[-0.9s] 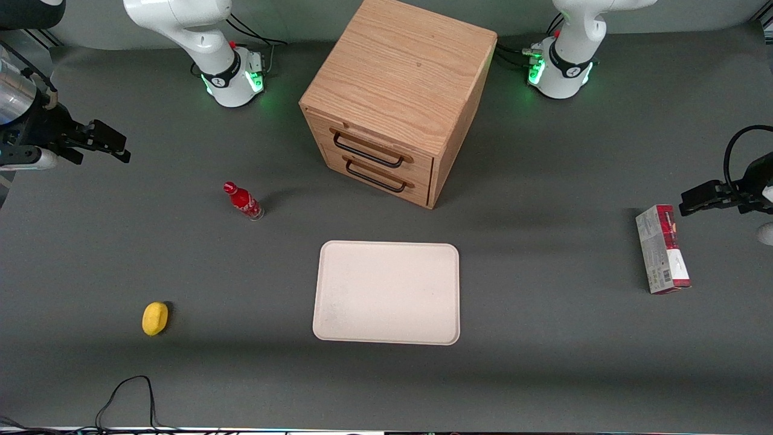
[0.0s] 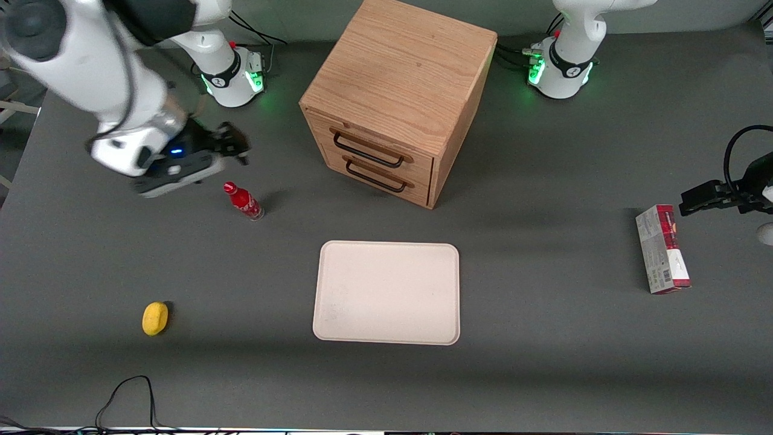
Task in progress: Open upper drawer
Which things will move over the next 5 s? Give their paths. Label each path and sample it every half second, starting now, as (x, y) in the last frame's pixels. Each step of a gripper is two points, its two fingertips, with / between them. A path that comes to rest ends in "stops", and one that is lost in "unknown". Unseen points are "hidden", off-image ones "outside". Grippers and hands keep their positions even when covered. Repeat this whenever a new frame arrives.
wooden upper drawer with black handle: (390, 109) (390, 109) (390, 109) (390, 109) (390, 109) (378, 133) (367, 154) (358, 172) (350, 186) stops
gripper: (199, 179)/(242, 162) (313, 146)/(345, 115) (337, 170)/(354, 133) (348, 183)/(363, 147) (354, 190)/(368, 155) (345, 208)/(360, 174) (308, 258)/(326, 223) (294, 274)/(314, 239) (243, 282)/(273, 246) (123, 244)/(168, 223) (98, 170)/(140, 170)

